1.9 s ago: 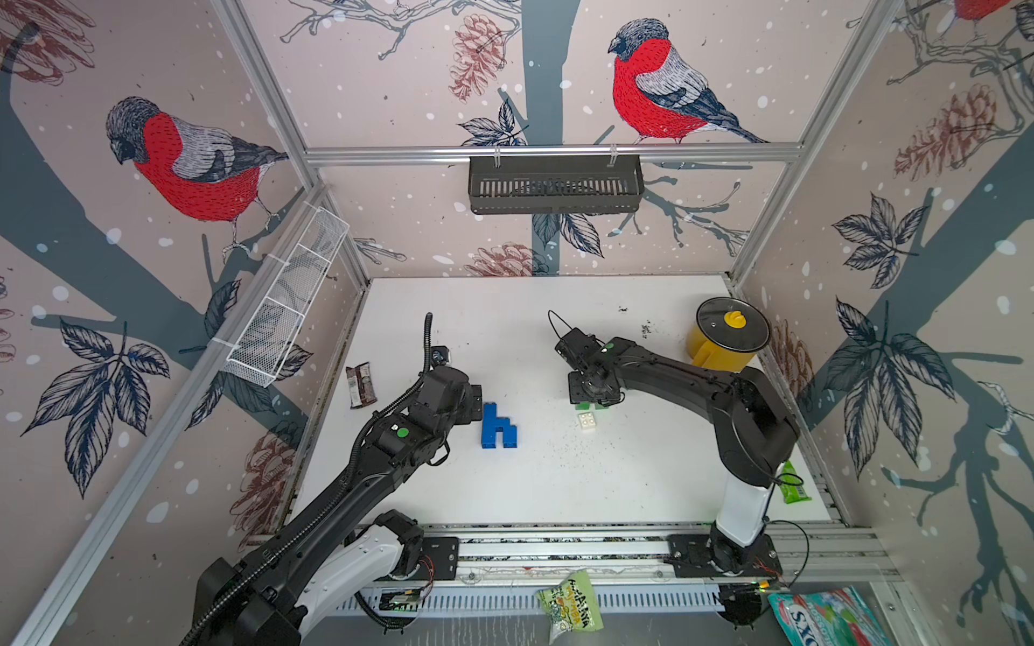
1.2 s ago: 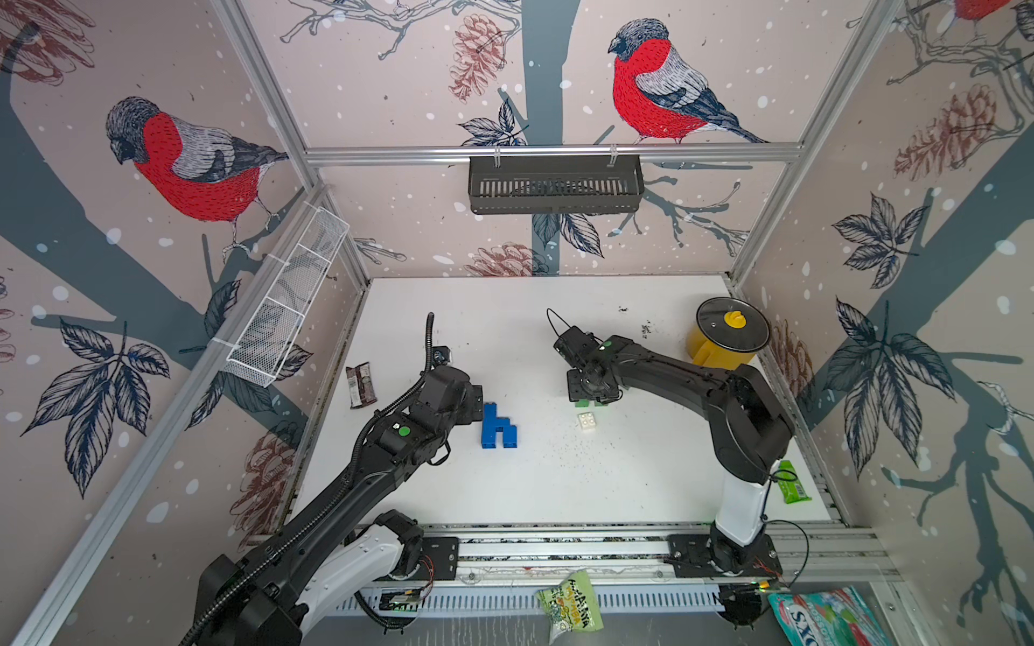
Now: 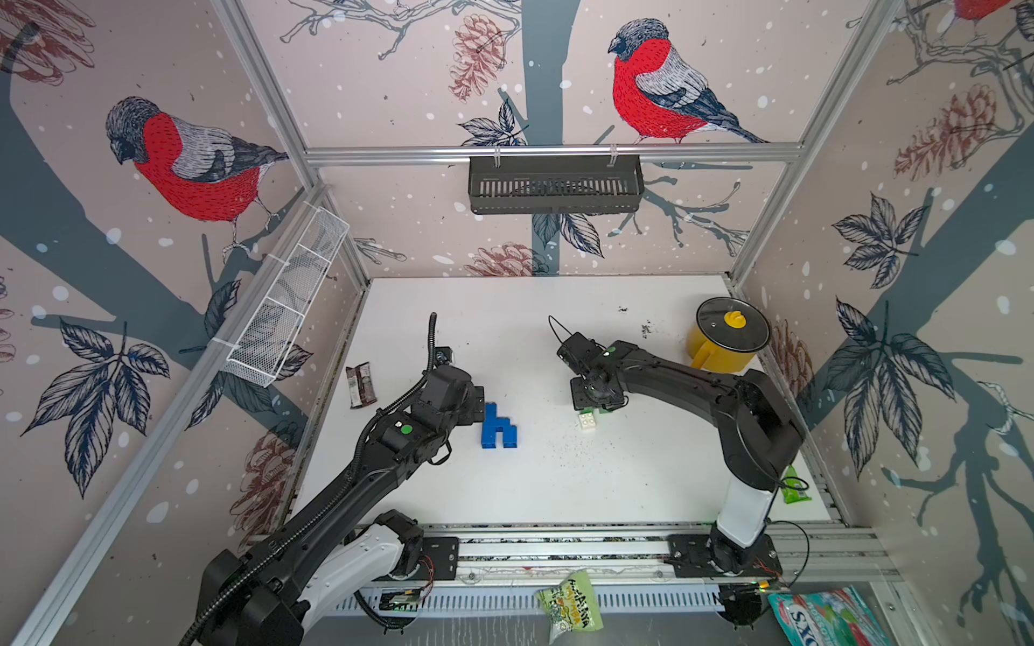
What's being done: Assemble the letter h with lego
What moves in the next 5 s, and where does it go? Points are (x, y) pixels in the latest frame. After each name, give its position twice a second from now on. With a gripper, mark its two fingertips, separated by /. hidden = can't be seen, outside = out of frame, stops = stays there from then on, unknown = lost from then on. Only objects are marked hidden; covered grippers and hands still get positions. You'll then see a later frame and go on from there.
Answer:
robot's left gripper: (433, 393)/(477, 392) (434, 394)/(478, 393) (435, 394)/(478, 393) (435, 394)/(478, 393) (435, 394)/(479, 393) (435, 394)/(479, 393) (435, 393)/(478, 391) (429, 386)/(473, 379) (441, 372)/(485, 368) (443, 377)/(486, 377) (445, 378)/(489, 379)
robot's right gripper: (581, 403)/(607, 399) (579, 410)/(612, 405) (578, 395)/(608, 391) (586, 398)/(605, 396) (588, 402)/(606, 400) (585, 401)/(602, 399) (576, 383)/(614, 382) (607, 365)/(647, 371) (610, 368)/(648, 380) (607, 370)/(638, 383) (608, 373)/(633, 383)

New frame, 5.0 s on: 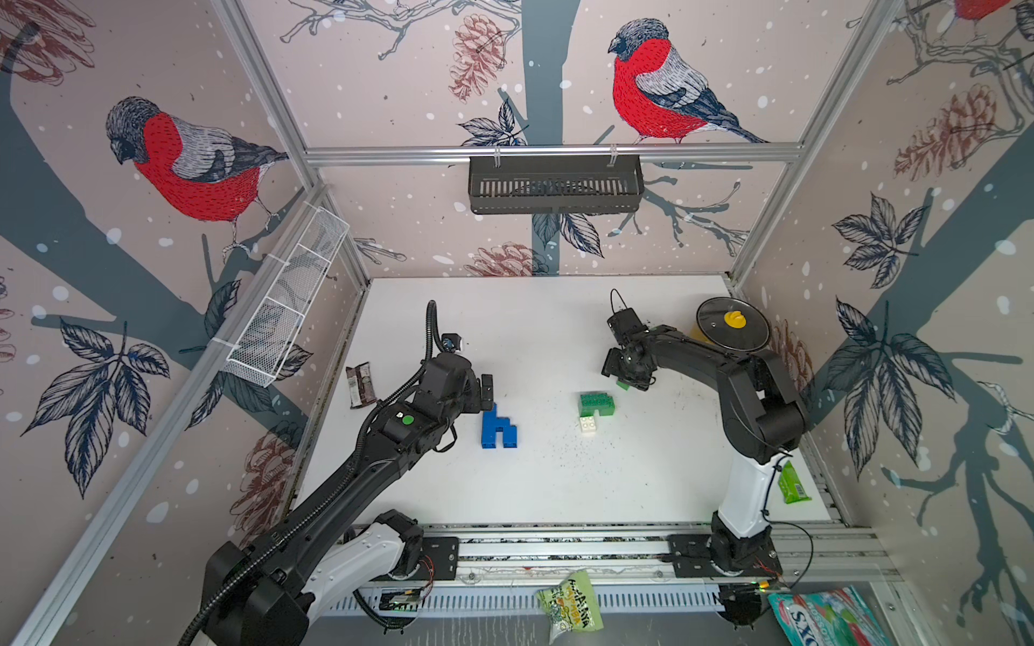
robot's right gripper: (608, 373)/(633, 383) (610, 378)/(630, 386) (612, 379)/(629, 385) (614, 379)/(628, 384) (615, 381)/(627, 384) (616, 383)/(628, 386) (612, 381)/(624, 384) (598, 387)/(611, 387) (586, 399)/(599, 398) stops

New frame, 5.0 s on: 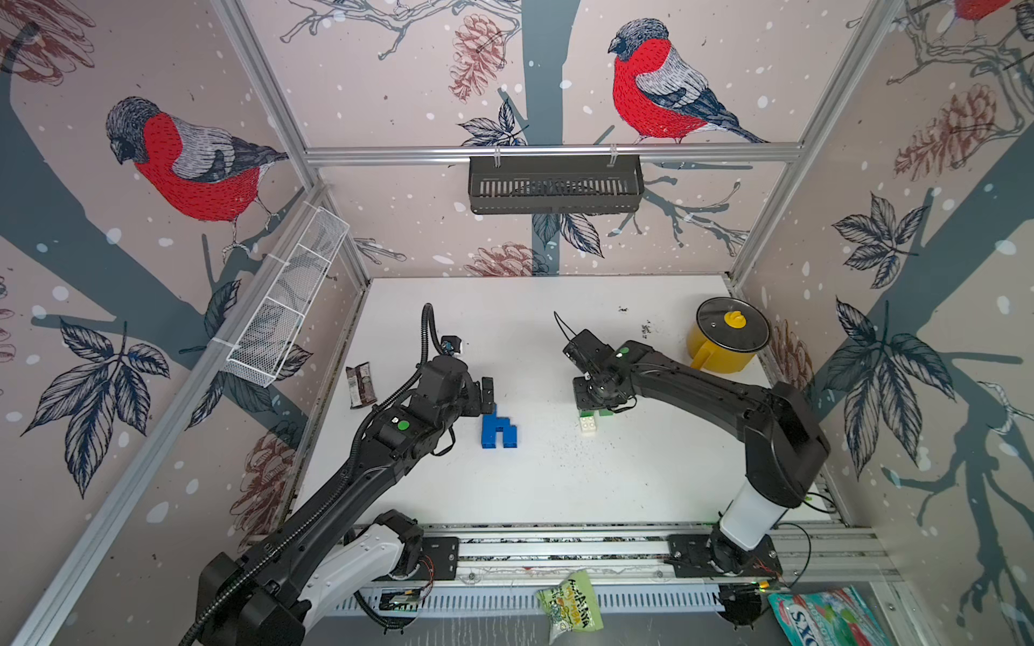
robot's right gripper: (583, 401)/(596, 400) (583, 400)/(596, 399) (582, 400)/(595, 399) (582, 401)/(595, 400) (582, 398)/(595, 397) (582, 400)/(595, 398) (580, 400)/(597, 398) (568, 393)/(609, 387) (564, 412)/(606, 402) (568, 422)/(609, 414) (572, 431)/(610, 426)

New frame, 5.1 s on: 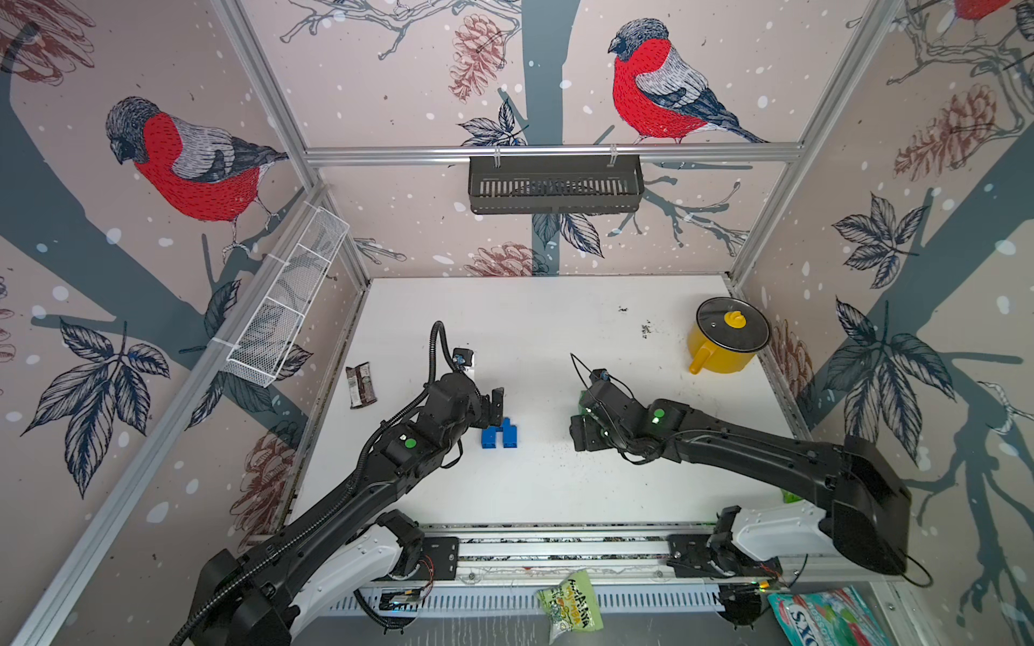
robot's left gripper: (460, 385)/(502, 390) (469, 395)/(510, 405) (489, 410)/(525, 431) (498, 413)/(531, 439) stops

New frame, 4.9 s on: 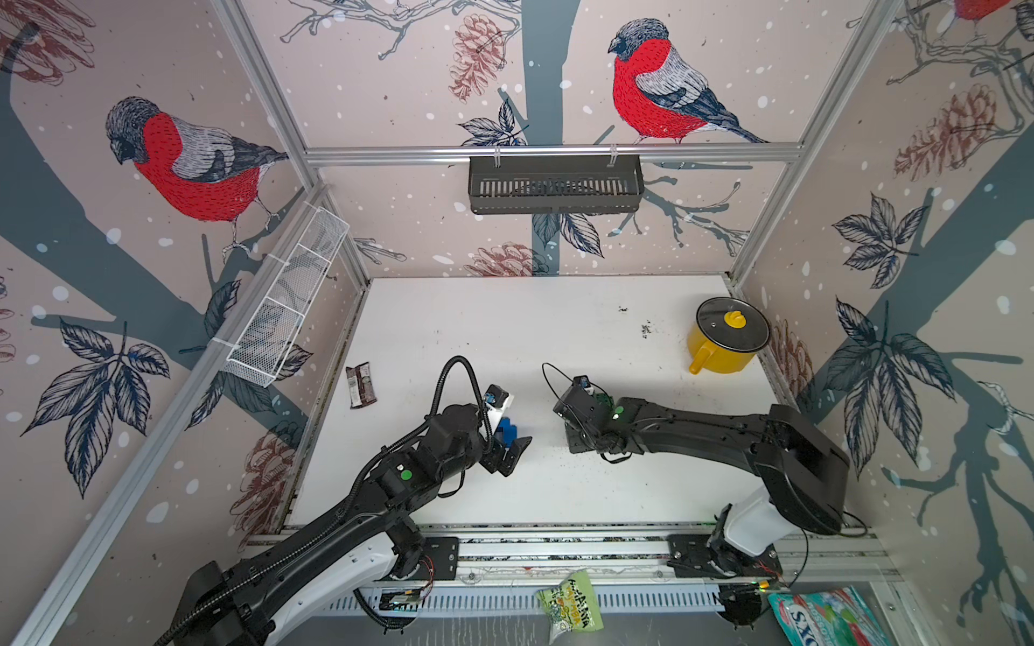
robot's right gripper: (574, 434)/(587, 432) (577, 426)/(591, 424) (587, 410)/(601, 409) (590, 394)/(604, 393) (589, 385)/(603, 384) (587, 386)/(601, 384) (584, 393)/(598, 391) stops

